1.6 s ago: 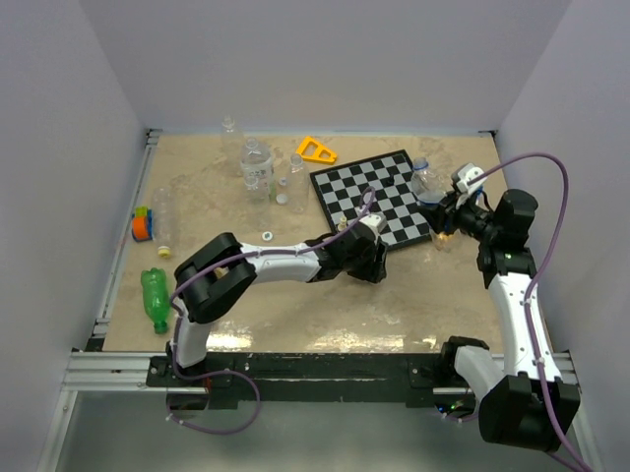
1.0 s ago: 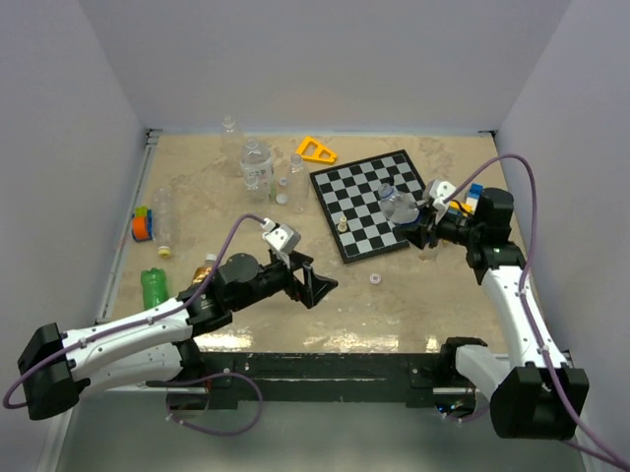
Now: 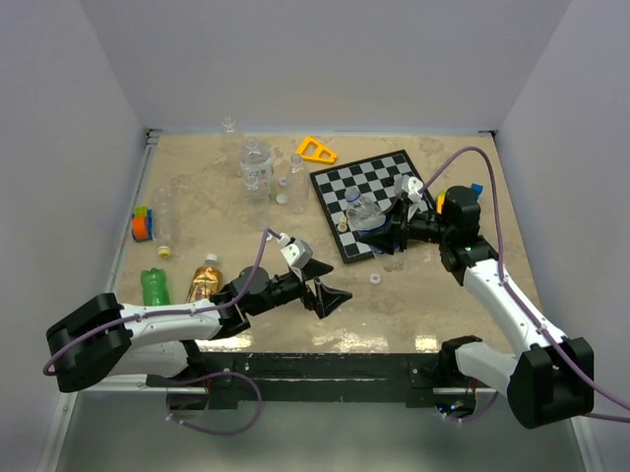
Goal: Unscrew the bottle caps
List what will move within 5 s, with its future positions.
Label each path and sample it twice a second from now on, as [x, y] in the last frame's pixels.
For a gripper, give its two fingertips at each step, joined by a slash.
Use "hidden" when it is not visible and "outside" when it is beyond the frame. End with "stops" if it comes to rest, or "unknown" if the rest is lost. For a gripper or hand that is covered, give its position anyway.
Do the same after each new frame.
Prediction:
clear bottle with blue label: [373, 227] [374, 226] [374, 225] [374, 224] [375, 226] [372, 242] [373, 249] [391, 232] [406, 231] [406, 236] [410, 240]
robot's left gripper: [333, 268]/[351, 293] [339, 268]/[358, 293] [342, 265]/[361, 290] [366, 249]/[387, 268] [388, 247]/[394, 250] [369, 267]/[373, 271] [359, 274]/[363, 279] [328, 244]/[351, 273] [271, 247]/[297, 277] stops
robot's right gripper: [360, 237]/[363, 225] [359, 235]/[362, 225] [361, 233]/[364, 224] [360, 233]/[364, 224] [361, 233]/[364, 224] [361, 250]/[366, 217] [363, 251]/[363, 240] [384, 226]/[388, 213] [399, 230]/[405, 218] [395, 235]/[404, 218] [394, 241]/[408, 214]

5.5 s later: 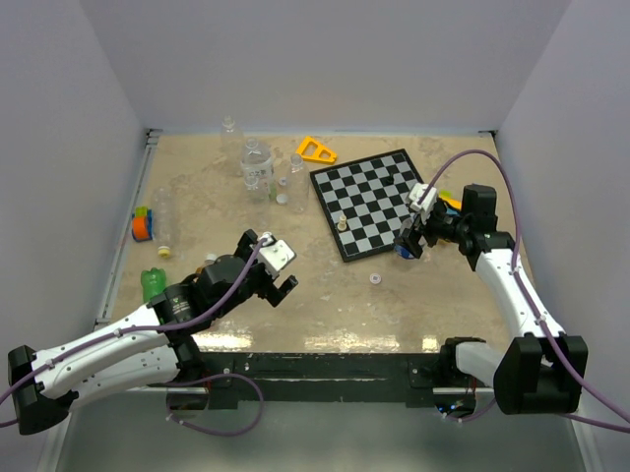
amber tea bottle with red label: [204, 292] [204, 292] [204, 292] [204, 292] [204, 292] [204, 292] [204, 292] [206, 292] [208, 293] [233, 278] [268, 256]
robot's left gripper: [267, 245]/[293, 275] [267, 245]/[293, 275] [267, 245]/[293, 275] [266, 245]/[292, 274] [266, 245]/[292, 274] [247, 235]/[280, 256] [205, 231]/[241, 233] [195, 263]/[231, 255] [187, 290]/[219, 276] [215, 287]/[229, 281] [245, 262]/[259, 260]
robot's right gripper: [395, 239]/[410, 210] [395, 237]/[411, 207] [397, 226]/[414, 194] [403, 213]/[421, 178] [405, 207]/[423, 170] [395, 216]/[407, 176] [386, 235]/[392, 193] [385, 242]/[389, 200] [385, 245]/[389, 202] stops

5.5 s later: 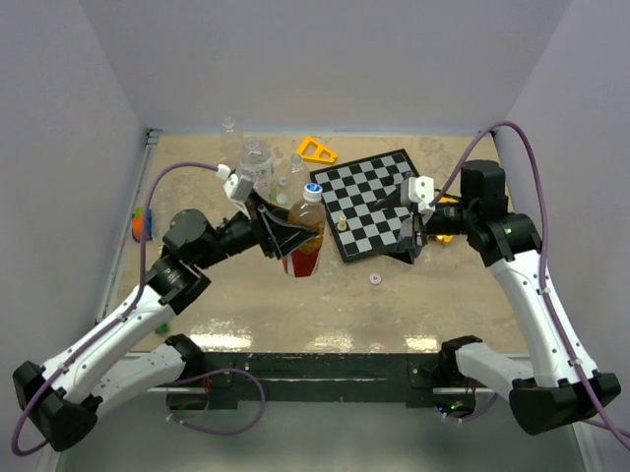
amber tea bottle with red label: [305, 233] [353, 214] [368, 197] [375, 189] [382, 205] [389, 221] [388, 238] [385, 250] [383, 253] stops
robot's left gripper: [307, 217]/[316, 229] [352, 197]/[365, 207] [371, 185]/[386, 193] [370, 175]/[384, 180] [330, 168]/[356, 182] [277, 212]/[301, 241] [317, 240]/[330, 280] [345, 240]/[351, 269] [351, 236]/[356, 259] [352, 246]/[355, 259] [344, 247]/[352, 252]
robot's right gripper: [373, 248]/[375, 206] [366, 243]/[368, 205] [359, 226]/[364, 194] [358, 212]/[364, 194] [364, 218]/[371, 193] [375, 238]/[381, 209] [382, 257]/[384, 227] [384, 269]/[383, 240] [382, 270]/[381, 241] stops

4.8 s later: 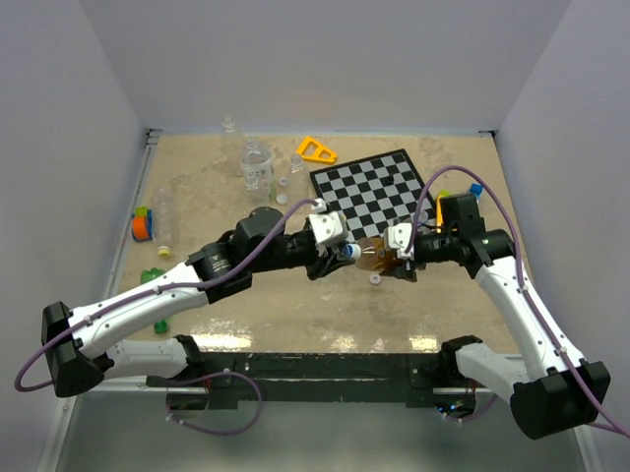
amber tea bottle with red label: [382, 255] [376, 254] [371, 254] [368, 256] [365, 257] [364, 258] [364, 259] [362, 261] [358, 261] stops
robot's left gripper: [350, 246]/[354, 257] [340, 250]/[348, 249] [285, 251]/[306, 272] [299, 255]/[314, 293] [308, 259]/[317, 299] [314, 258]/[319, 297] [326, 249]/[330, 282] [335, 254]/[337, 266] [319, 256]/[327, 262] [314, 259]/[322, 258] [312, 260]/[320, 259]
robot's right gripper: [380, 271]/[379, 243] [376, 270]/[375, 241] [369, 271]/[367, 242] [368, 273]/[365, 244] [366, 272]/[364, 244] [365, 274]/[363, 246] [365, 275]/[362, 247] [365, 276]/[362, 248] [358, 275]/[355, 246] stops

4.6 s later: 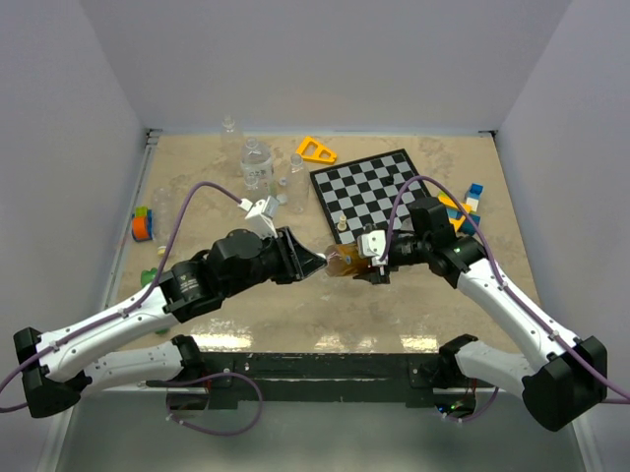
robot's left gripper: [314, 259]/[322, 258] [312, 260]/[320, 259] [303, 258]/[314, 257] [262, 240]/[293, 251] [263, 233]/[291, 266] [284, 243]/[303, 283] [287, 246]/[303, 286] [287, 245]/[301, 287] [293, 244]/[305, 287] [302, 242]/[311, 285] [316, 239]/[323, 280]

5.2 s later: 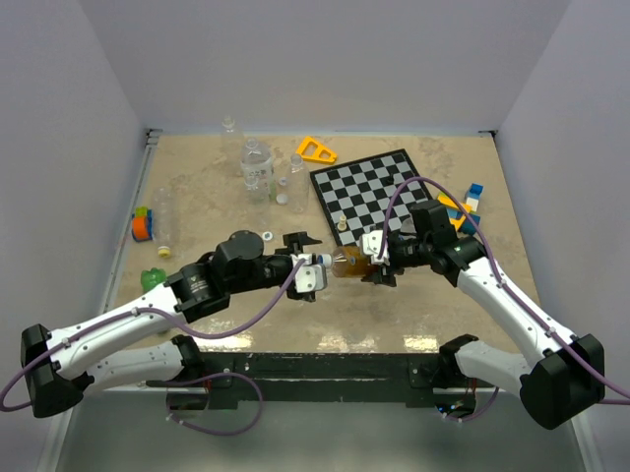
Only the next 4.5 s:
robot's left gripper: [321, 243]/[326, 277] [327, 253]/[329, 270] [327, 253]/[328, 272] [325, 258]/[327, 269] [320, 259]/[327, 261] [296, 245]/[320, 256] [262, 243]/[286, 276] [289, 247]/[300, 289] [299, 243]/[306, 285] [304, 244]/[308, 286]

